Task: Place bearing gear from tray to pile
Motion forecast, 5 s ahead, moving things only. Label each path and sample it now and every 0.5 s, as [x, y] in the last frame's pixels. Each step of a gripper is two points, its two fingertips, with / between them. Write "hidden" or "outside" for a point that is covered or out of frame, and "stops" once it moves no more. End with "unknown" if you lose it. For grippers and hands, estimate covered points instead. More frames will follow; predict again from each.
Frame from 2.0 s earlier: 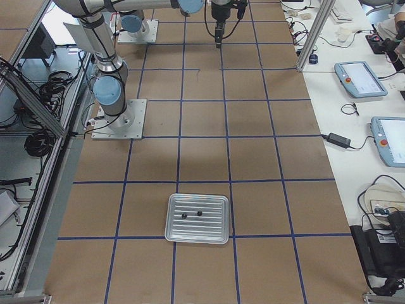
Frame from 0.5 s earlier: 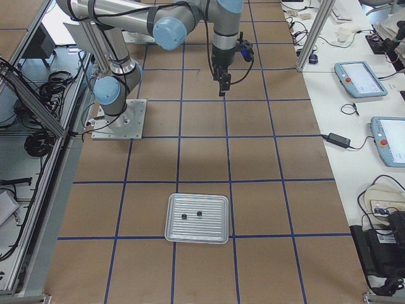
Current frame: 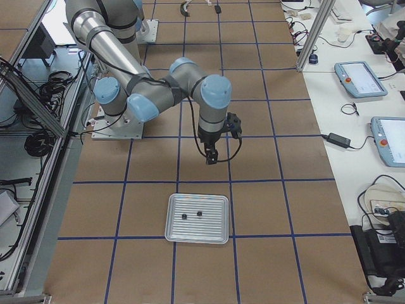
small black bearing gear: [199, 213] hidden hidden hidden hidden hidden [202, 200] [203, 137] [205, 78] [209, 60] [210, 53]
robot's right gripper: [204, 142]/[209, 162] [194, 184]/[200, 205] [195, 199]/[201, 219] [197, 204]/[200, 223] [198, 207]/[199, 220] [198, 211]/[199, 216] [201, 193]/[201, 198] [204, 124]/[204, 129] [205, 72]/[205, 76] [209, 49]/[209, 52] [212, 48]/[212, 51]

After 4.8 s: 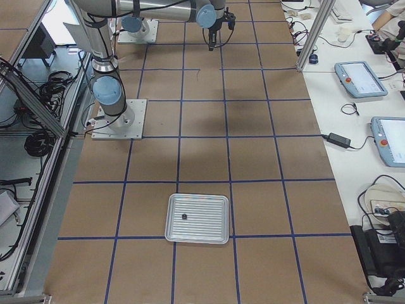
small black bearing gear: [211, 50] [210, 57] [209, 61] [209, 65] [209, 68] [209, 68] [209, 68] [209, 69] [209, 70] [213, 64] [220, 50]
robot's left gripper: outside outside outside outside [218, 13]/[217, 21] [218, 40]/[216, 49] [214, 55]/[210, 65] [212, 60]/[208, 69] [212, 62]/[208, 71] [212, 66]/[210, 70] [214, 63]/[213, 66]
robot's right gripper: [210, 47]/[211, 50] [210, 53]/[211, 56] [207, 60]/[208, 63] [214, 52]/[217, 60] [215, 61]/[223, 72] [212, 85]/[221, 100] [197, 138]/[199, 158] [187, 186]/[189, 206] [181, 203]/[182, 223] [180, 206]/[182, 223] [181, 212]/[182, 218]

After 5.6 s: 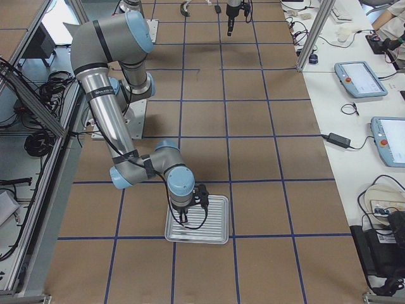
small black bearing gear: [184, 222] [198, 164] [212, 106] [218, 73] [220, 52] [210, 61] hidden hidden hidden hidden hidden
robot's left gripper: [229, 32]/[229, 34] [226, 8]/[226, 10] outside outside/[205, 1] [204, 3]/[204, 5] [204, 4]/[205, 7] outside/[213, 4] [222, 1]/[222, 9] [219, 12]/[220, 20] [211, 22]/[214, 31] [206, 27]/[209, 36]
robot's right gripper: [182, 210]/[182, 214] [194, 170]/[195, 174] [211, 102]/[212, 106] [217, 59]/[218, 62] [219, 48]/[219, 50] [213, 53]/[214, 57] [216, 51]/[217, 58] [217, 51]/[220, 64] [216, 50]/[217, 63] [223, 40]/[222, 52] [228, 37]/[229, 49]

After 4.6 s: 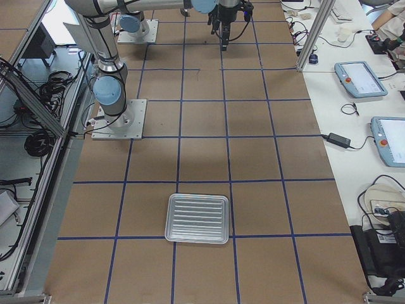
robot's left gripper: [209, 24]/[212, 33] [205, 28]/[208, 37] [204, 34]/[207, 42] [204, 36]/[206, 43] [204, 37]/[206, 43] [205, 39]/[205, 42] [211, 31]/[211, 33] [211, 9]/[211, 11] [203, 2]/[203, 3] [203, 4]/[203, 6] [203, 5]/[203, 7]
robot's right gripper: [224, 38]/[224, 50] [230, 37]/[231, 49] [232, 37]/[233, 48] stops

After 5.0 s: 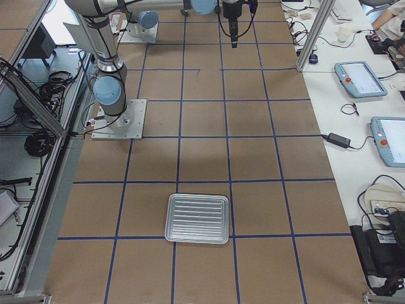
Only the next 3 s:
robot's left gripper: [203, 5]/[203, 7] [207, 0]/[207, 5] outside outside outside outside outside

